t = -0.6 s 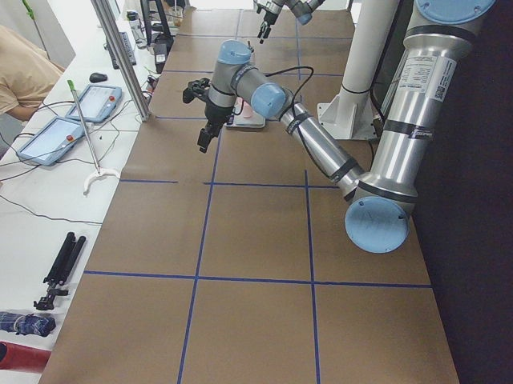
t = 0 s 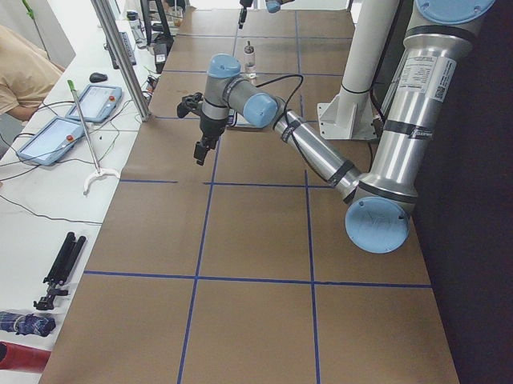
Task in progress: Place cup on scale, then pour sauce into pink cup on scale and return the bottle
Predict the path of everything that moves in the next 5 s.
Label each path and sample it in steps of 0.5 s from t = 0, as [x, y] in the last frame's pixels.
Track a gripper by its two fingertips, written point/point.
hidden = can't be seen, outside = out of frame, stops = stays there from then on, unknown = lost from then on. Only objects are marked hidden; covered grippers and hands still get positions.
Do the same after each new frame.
robot's left gripper: [200, 171]/[212, 156] [180, 214]/[193, 194] [163, 261]/[177, 236] [190, 271]/[200, 242] [196, 259]/[208, 233] [204, 269]/[214, 242] [206, 272]/[216, 245] [206, 272]/[216, 245] [203, 269]/[214, 242] stops
robot's right gripper: [239, 26]/[238, 21] [241, 14]/[238, 8] [256, 9]/[253, 3] [261, 9]/[259, 3] [261, 8]/[259, 3] [261, 8]/[259, 3] [262, 10]/[260, 4] [263, 6]/[262, 1] [264, 4]/outside stops

